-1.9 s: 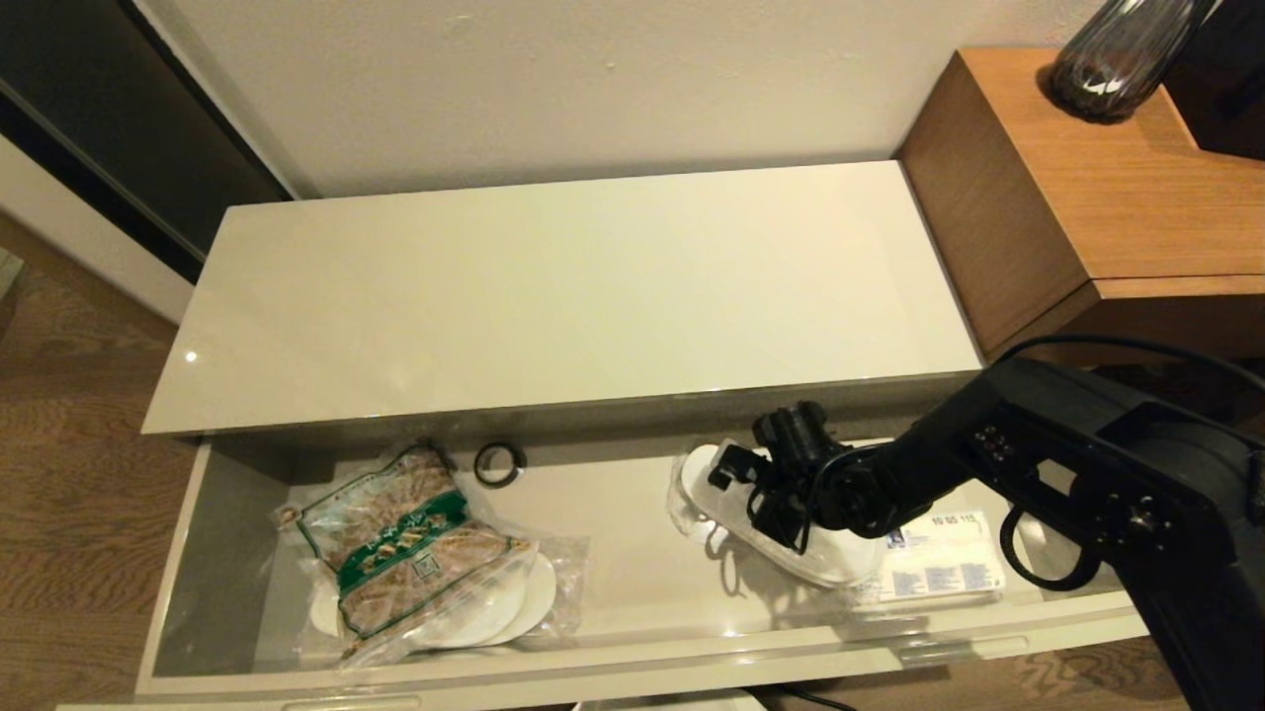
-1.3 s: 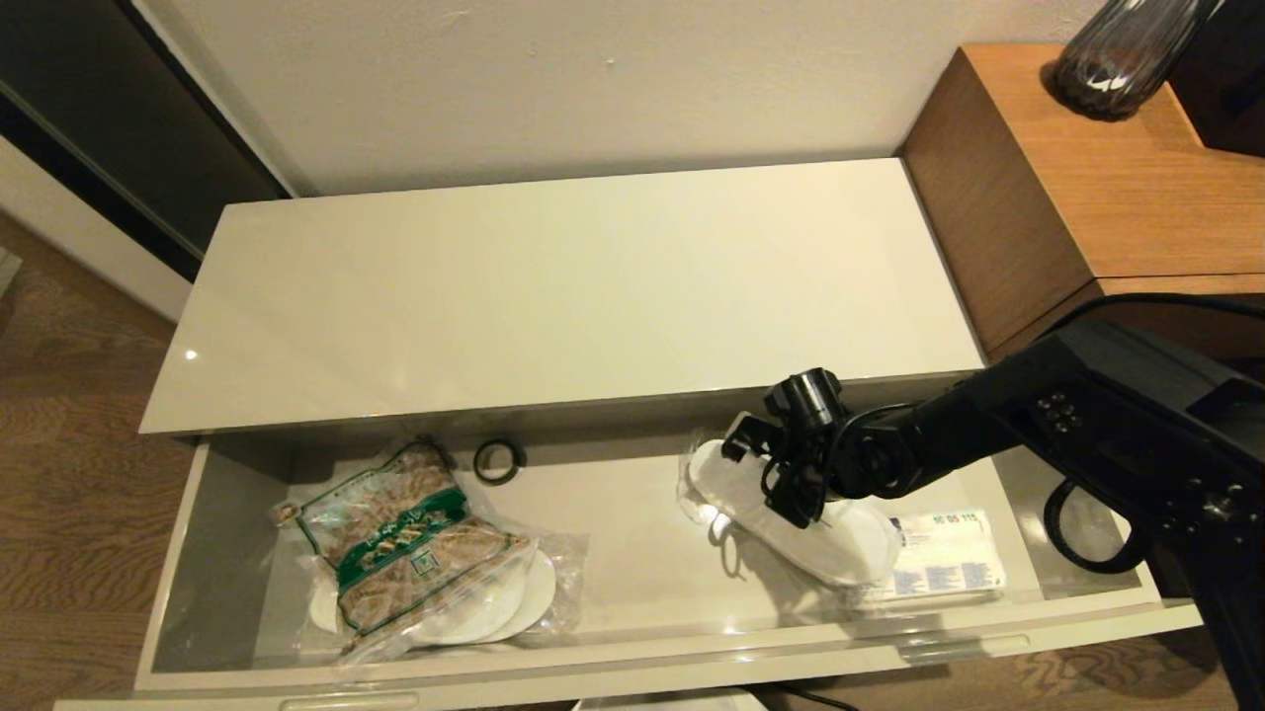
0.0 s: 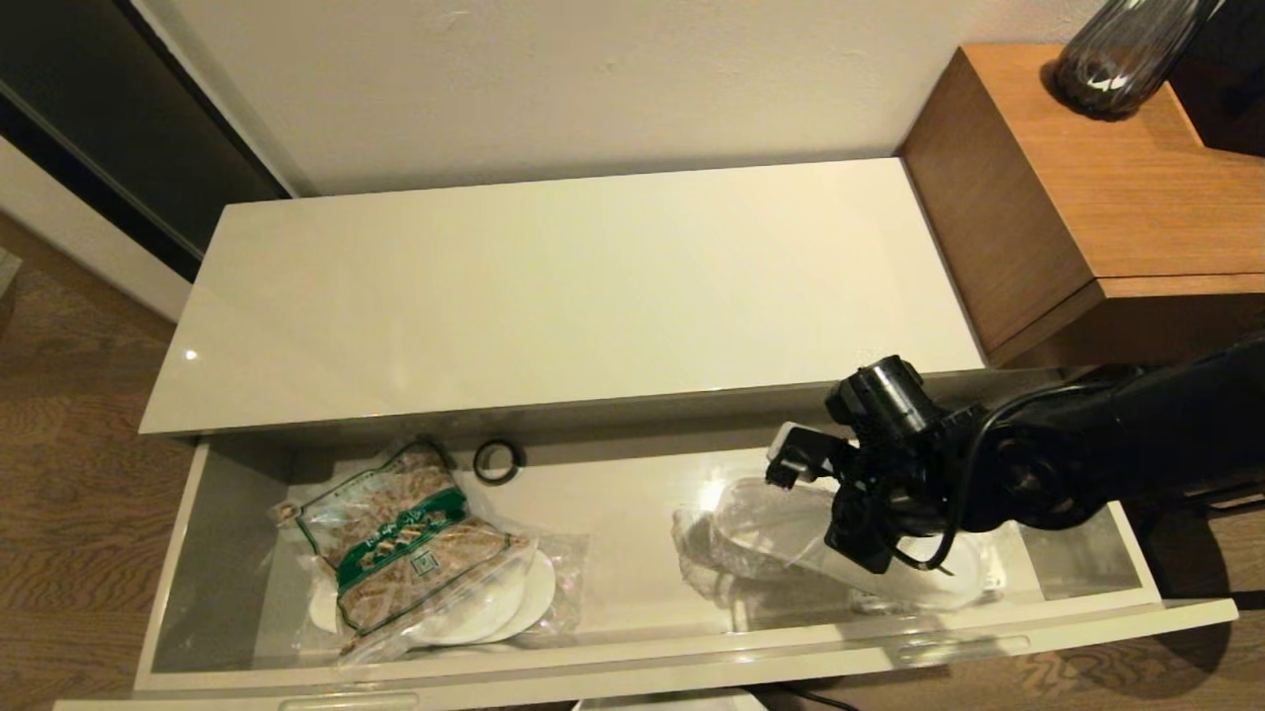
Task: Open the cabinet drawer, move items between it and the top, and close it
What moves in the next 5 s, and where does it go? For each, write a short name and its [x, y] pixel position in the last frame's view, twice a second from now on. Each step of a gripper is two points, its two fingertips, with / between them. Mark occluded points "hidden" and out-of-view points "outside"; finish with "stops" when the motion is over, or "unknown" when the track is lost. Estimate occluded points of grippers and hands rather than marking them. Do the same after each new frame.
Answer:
white slippers in plastic bag: [842, 545] [830, 456] [856, 298] [897, 269] [903, 281] stops
robot's right gripper: [844, 535]/[847, 527] [827, 459]/[831, 452] [849, 277]/[856, 271] [919, 258]/[926, 254] [906, 270]/[910, 268] [873, 267]/[920, 236] [845, 252]/[916, 198] [861, 364]/[911, 304] [891, 340]/[892, 337] [985, 345]/[987, 342] [1041, 375]/[1043, 372]

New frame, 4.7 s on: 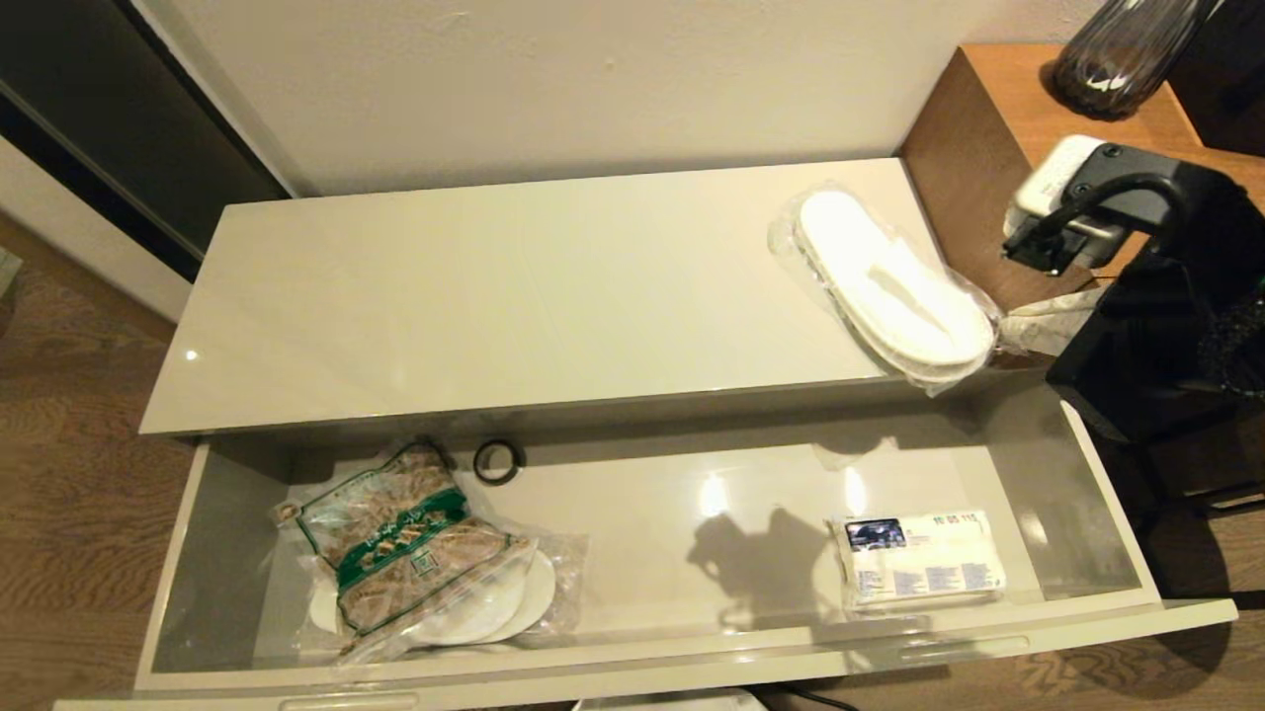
robot's right gripper: [1019, 352]/[1021, 349] [1036, 426]/[1038, 423] [940, 515]/[942, 512] [873, 490]/[874, 488] [859, 481]/[860, 479] [887, 513]/[888, 511] [948, 526]/[949, 524] [939, 534]/[939, 532] [916, 555]/[913, 511] [921, 567]/[911, 501] [931, 597]/[917, 519]

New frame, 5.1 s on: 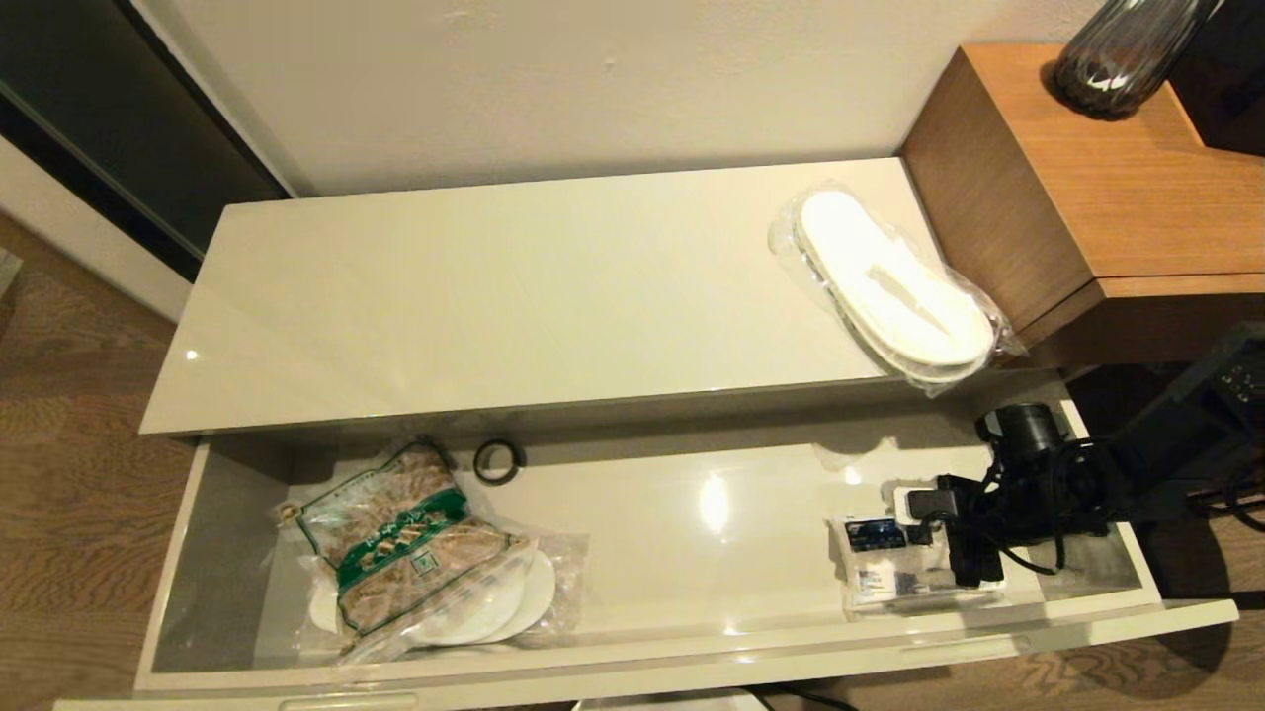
white and blue wipes pack: [919, 559] [919, 559] [919, 559] [916, 557] [913, 552] [911, 540] [913, 525] [920, 518] [937, 513] [953, 526] [969, 531]
robot's right gripper: [929, 597]/[916, 519] [908, 584]/[899, 509] [904, 585]/[895, 510] [919, 612]/[902, 534] [900, 583]/[885, 519] [895, 567]/[887, 532] [898, 536]/[894, 509] [903, 529]/[900, 511] [917, 524]/[914, 506] [935, 538]/[932, 519] [952, 541]/[951, 521]

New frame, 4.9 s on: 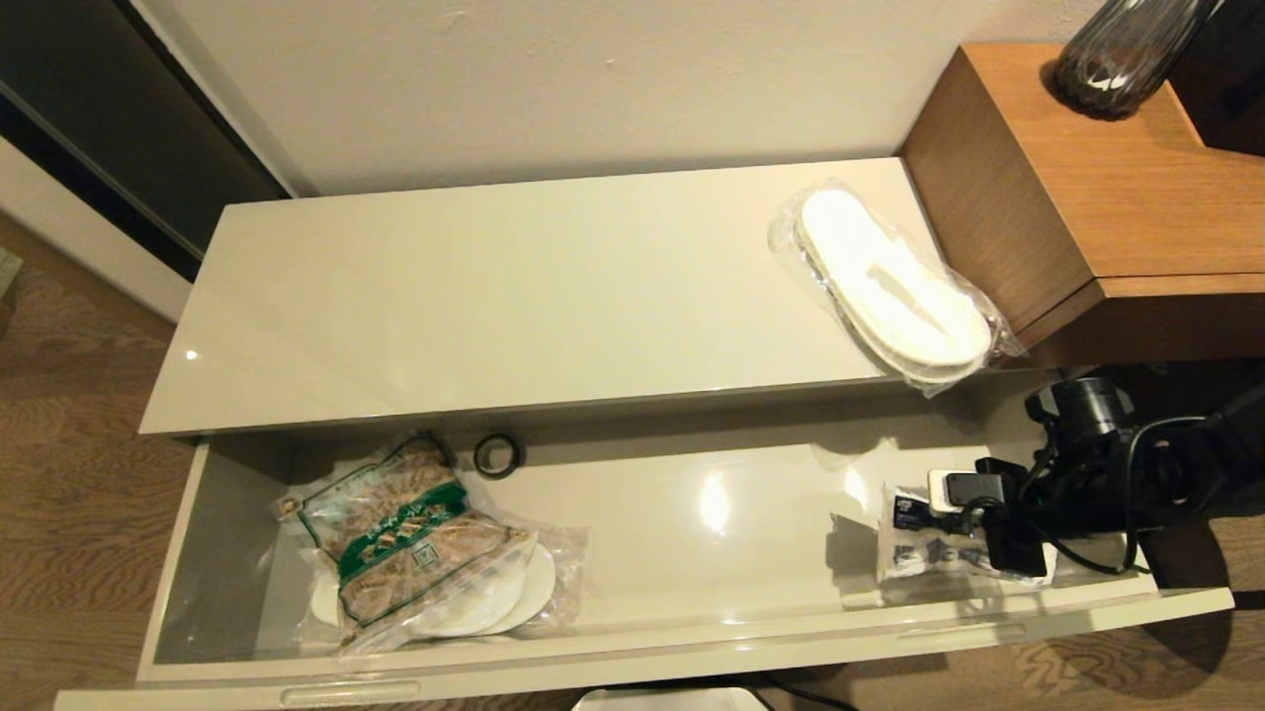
white and blue wipes pack: [967, 537] [976, 513] [1004, 511] [947, 397] [806, 277] [739, 275] stops
robot's right gripper: [952, 555]/[949, 535] [960, 526]/[960, 506] [988, 526]/[990, 502] [940, 414]/[944, 390] [797, 287]/[804, 267] [723, 291]/[732, 269] [706, 297]/[731, 240] [720, 282]/[754, 205] [798, 275]/[824, 221] [952, 265]/[954, 263] [1014, 266]/[1016, 265]

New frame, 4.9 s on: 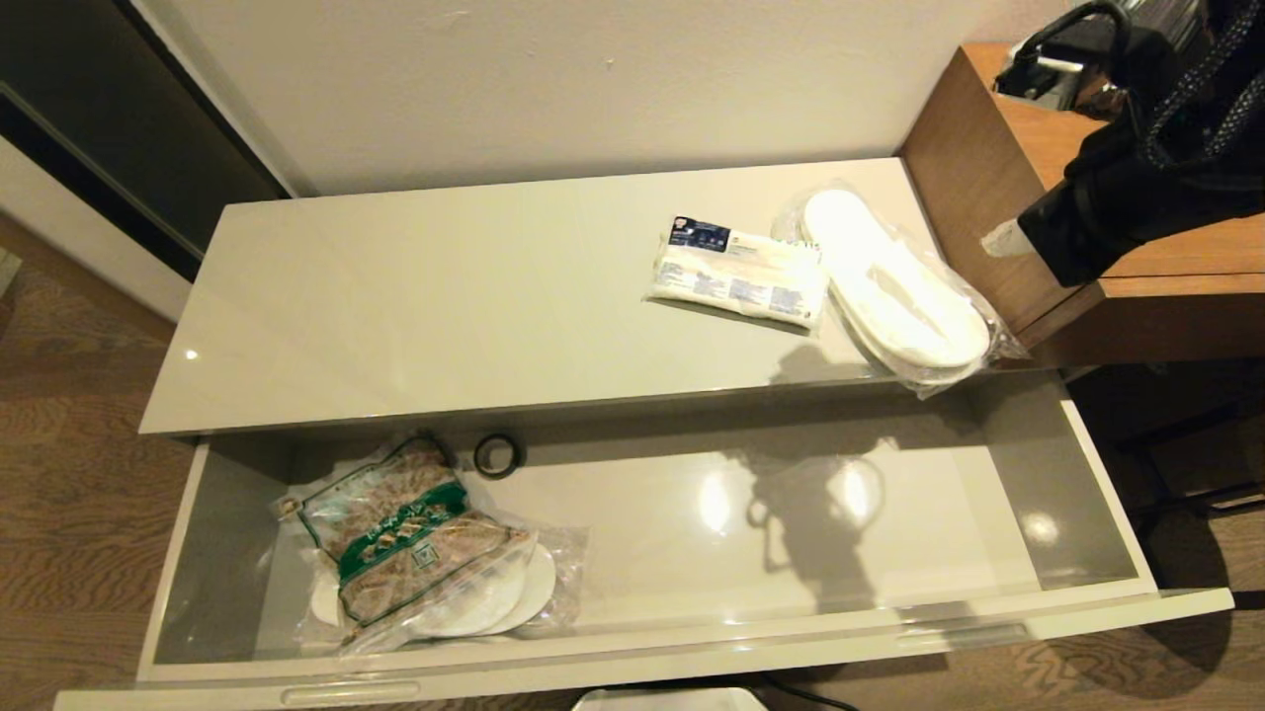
robot's right gripper: [998, 263]/[1000, 261] [1088, 294]/[1091, 292] outside outside outside outside outside outside outside outside outside

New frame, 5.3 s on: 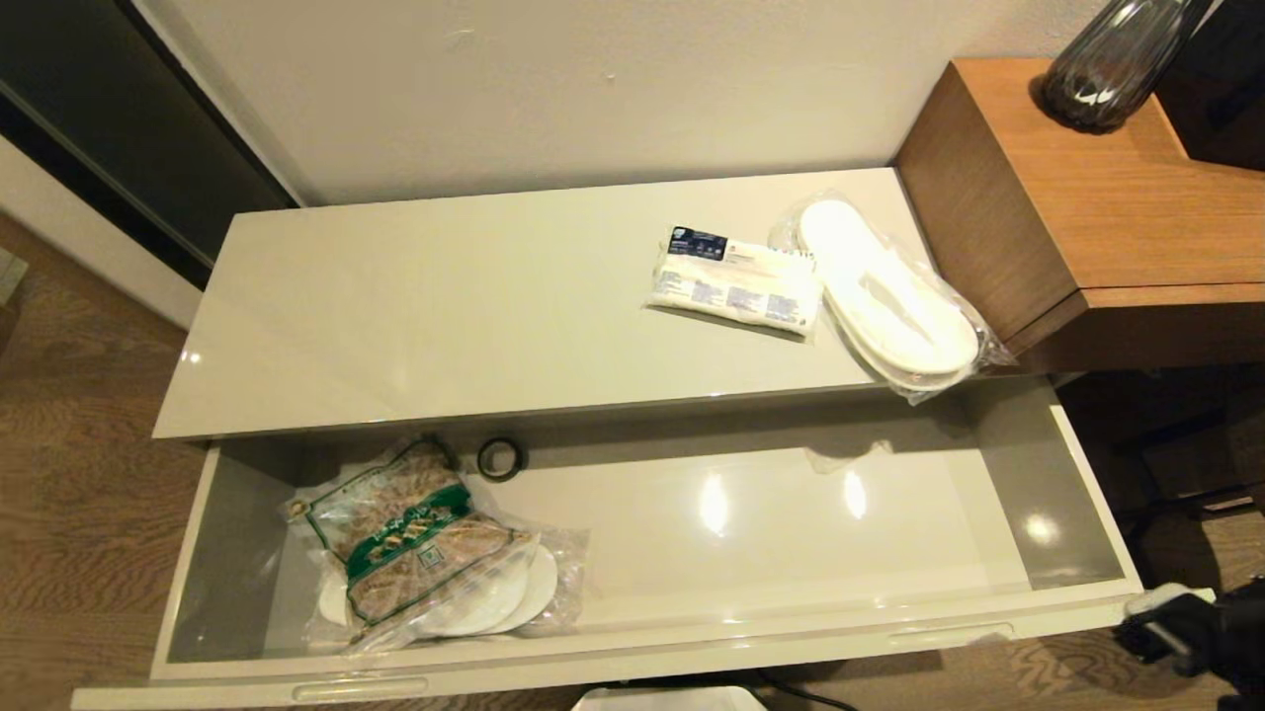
glossy beige cabinet drawer: [644, 543] [644, 543] [643, 536] [635, 483] [628, 429] [623, 382] stops
robot's right gripper: outside outside outside [1014, 655]/[1017, 655] [936, 489]/[938, 489] [924, 346]/[926, 345] [1144, 347]/[1146, 345] outside outside outside outside

